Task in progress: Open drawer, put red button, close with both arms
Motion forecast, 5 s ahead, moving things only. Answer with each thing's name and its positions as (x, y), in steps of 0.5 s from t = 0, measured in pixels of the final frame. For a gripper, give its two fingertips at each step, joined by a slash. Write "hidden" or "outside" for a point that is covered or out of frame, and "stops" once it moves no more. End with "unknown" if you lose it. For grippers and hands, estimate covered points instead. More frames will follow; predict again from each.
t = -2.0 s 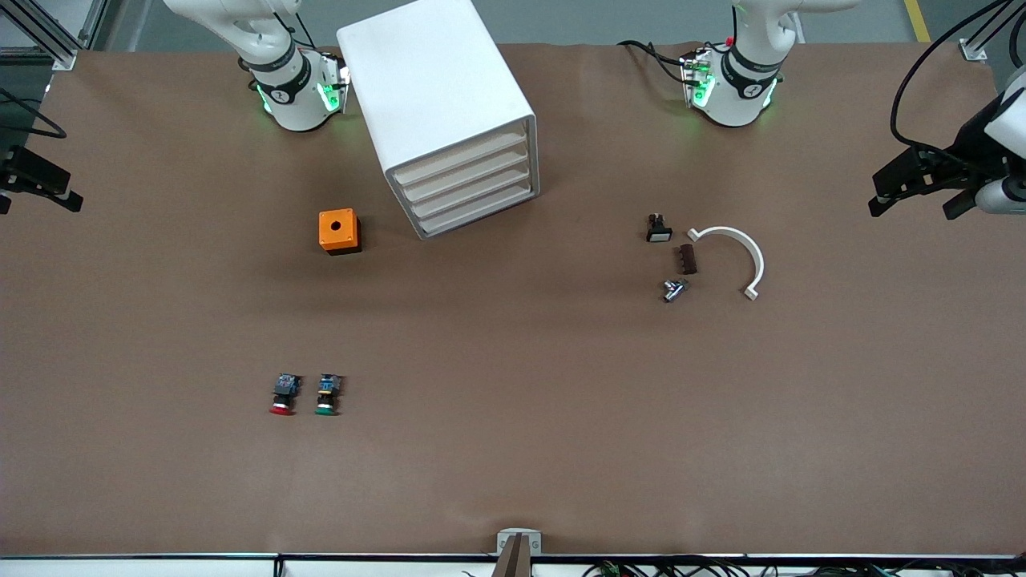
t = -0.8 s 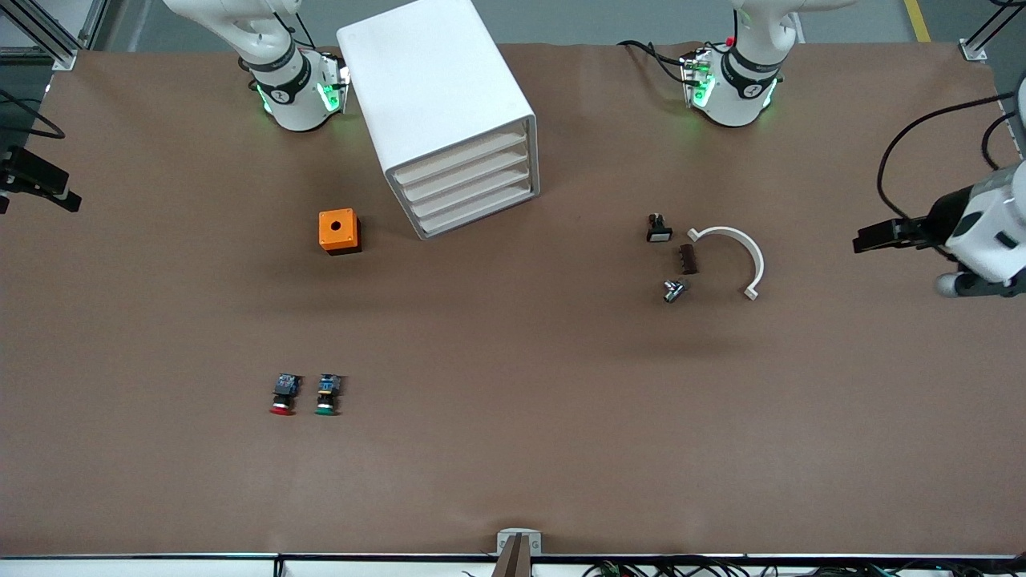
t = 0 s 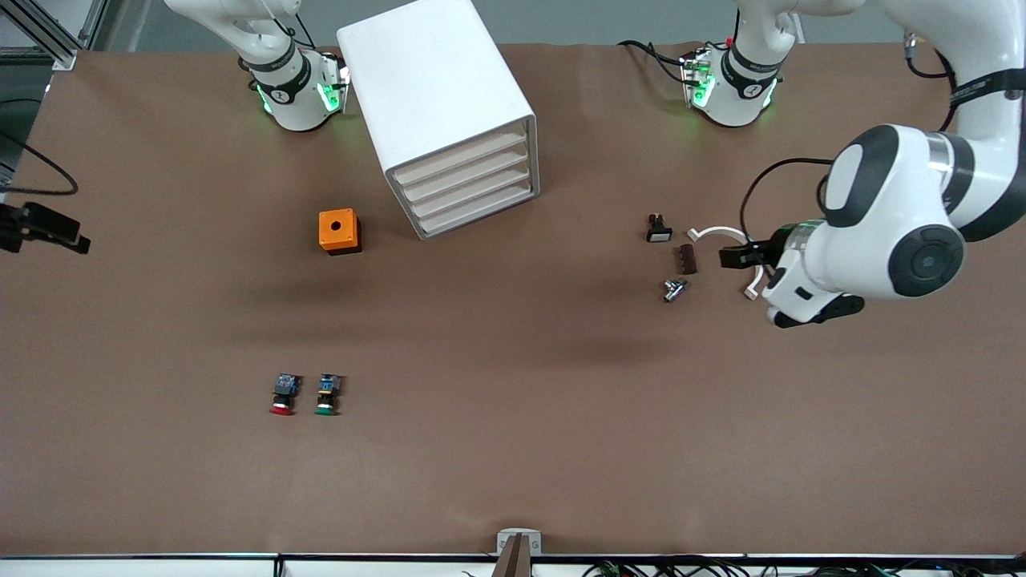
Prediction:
red push button: (285, 394) (285, 394) (285, 394) (285, 394) (285, 394) (285, 394) (285, 393) (282, 389) (276, 365) (335, 292) (427, 238)
white cabinet drawer: (441, 101) (441, 101) (441, 101) (441, 101) (441, 101) (441, 101) (441, 101) (441, 101) (442, 104) (459, 149) (468, 167)
robot's left gripper: (728, 253)/(780, 242) (621, 243)/(661, 209) (548, 225)/(566, 179) (533, 230)/(537, 191) (515, 209)/(515, 183) (498, 181)/(497, 161) (494, 160)/(493, 151) (494, 156)/(493, 153) (496, 160)/(495, 157) (508, 189)/(508, 185) (520, 209)/(519, 205)
robot's right gripper: (22, 247)/(86, 248) (85, 321)/(141, 322) (174, 365)/(222, 370) (229, 377)/(272, 384) (244, 379)/(285, 386) (267, 384)/(307, 391) (275, 384)/(306, 390) (284, 381)/(302, 384) (279, 348)/(296, 357) (345, 273)/(361, 287) (439, 222)/(452, 238)

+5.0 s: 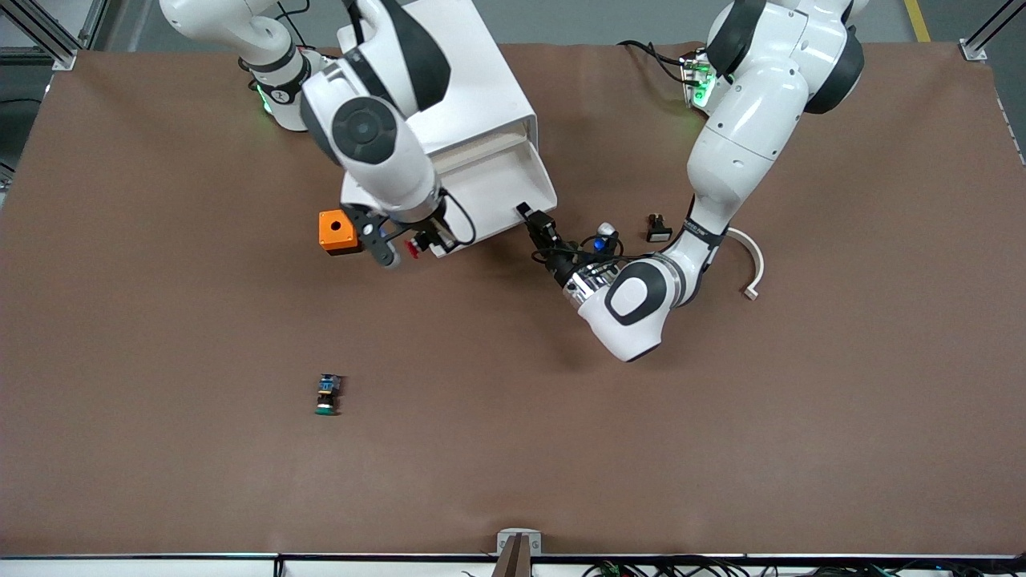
red push button: (423, 240) (472, 216) (500, 192) (505, 199) (507, 198) (509, 195) (510, 194) hidden hidden hidden hidden
white cabinet drawer: (468, 167) (468, 170) (468, 170) (468, 170) (468, 170) (468, 170) (468, 170) (466, 165) (462, 159) (455, 139) (446, 114)
robot's left gripper: (519, 208)/(518, 204) (524, 217)/(523, 210) (534, 244)/(545, 213) (546, 275)/(570, 238) (545, 313)/(573, 278) (547, 334)/(577, 299) (537, 332)/(571, 301) (492, 302)/(531, 279) (456, 254)/(495, 235) (440, 226)/(479, 206) (435, 208)/(471, 185)
robot's right gripper: (433, 225)/(446, 241) (484, 202)/(493, 218) (510, 181)/(519, 198) (514, 187)/(521, 204) (515, 175)/(529, 204) (478, 196)/(506, 232) (357, 256)/(402, 281) (187, 277)/(239, 286) (125, 266)/(181, 268) (92, 267)/(149, 266) (75, 266)/(136, 265)

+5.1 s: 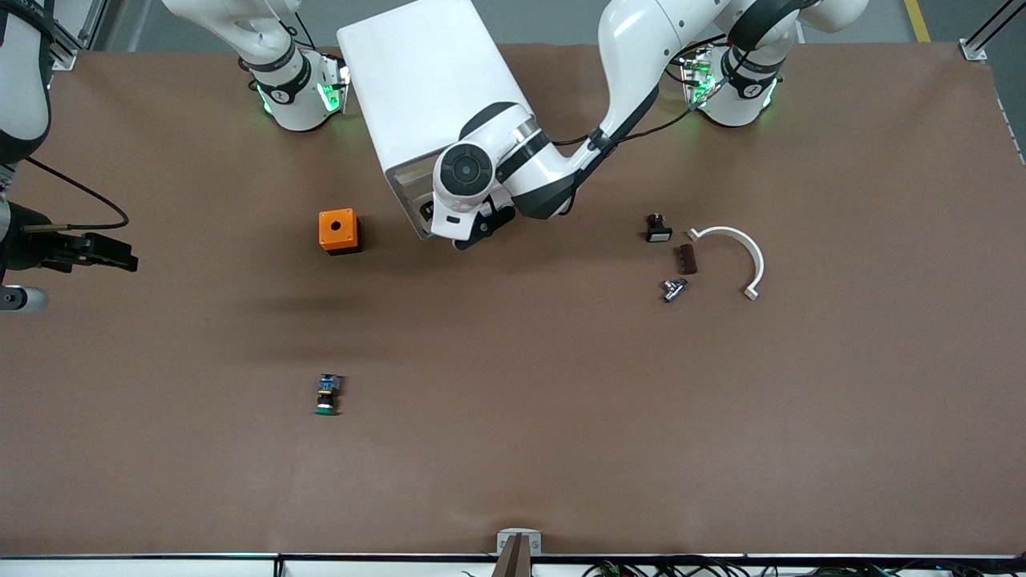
robot's left gripper: (436, 208)/(471, 185) (436, 213)/(472, 190) (481, 268)/(519, 238) (629, 284)/(675, 255) (722, 280)/(778, 261) (810, 261)/(872, 252) (845, 219)/(910, 213) (845, 205)/(908, 201) (859, 219)/(923, 214) (873, 223)/(941, 218) (875, 219)/(942, 214)
robot's right gripper: (73, 266)/(134, 265) (57, 265)/(119, 263) (36, 264)/(99, 262) (27, 249)/(90, 249) (4, 222)/(71, 220) (15, 211)/(81, 208) stops

